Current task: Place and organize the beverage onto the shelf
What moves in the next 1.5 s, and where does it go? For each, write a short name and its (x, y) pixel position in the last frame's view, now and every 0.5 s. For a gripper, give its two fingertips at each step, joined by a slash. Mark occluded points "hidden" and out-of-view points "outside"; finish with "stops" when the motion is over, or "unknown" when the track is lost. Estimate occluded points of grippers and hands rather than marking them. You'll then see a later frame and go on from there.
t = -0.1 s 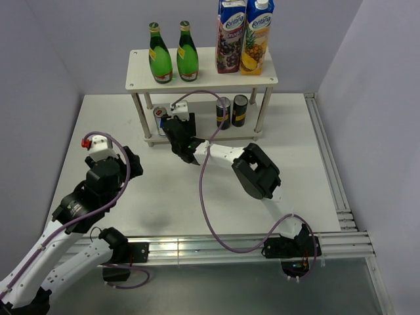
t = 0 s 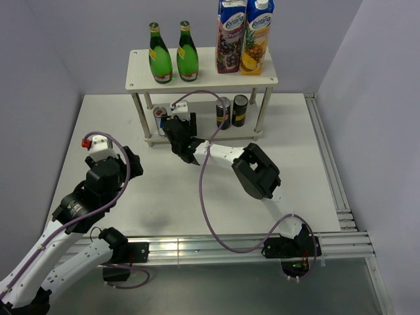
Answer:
robot's right gripper: (172, 123)/(190, 122) (175, 129)/(195, 127) (175, 151)/(198, 149) (226, 150)/(254, 149)

